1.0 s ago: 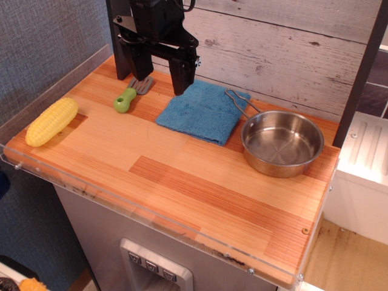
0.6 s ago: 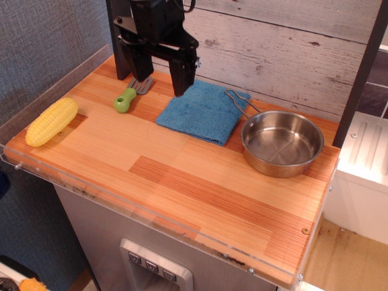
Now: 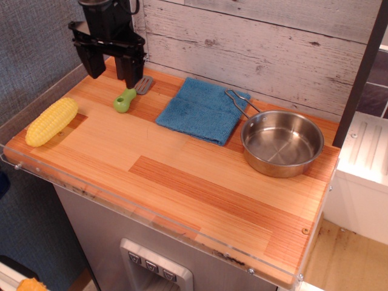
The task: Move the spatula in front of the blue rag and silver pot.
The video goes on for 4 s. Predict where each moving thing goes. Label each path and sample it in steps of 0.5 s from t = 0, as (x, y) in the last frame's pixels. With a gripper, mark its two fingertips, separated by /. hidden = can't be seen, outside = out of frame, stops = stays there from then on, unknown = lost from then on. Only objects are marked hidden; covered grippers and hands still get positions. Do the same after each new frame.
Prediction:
green-handled grey spatula: (133, 93) (133, 93) (133, 94) (140, 92) (166, 82) (205, 149) (207, 167) (208, 177) (209, 187)
black robot gripper: (95, 78)/(130, 89) (104, 90)/(139, 99) (116, 104)/(142, 112) (126, 103)/(143, 109) (152, 96)/(172, 102) (190, 165)/(212, 173) (190, 185)/(213, 193) (169, 162)/(203, 173) (147, 138)/(193, 153)

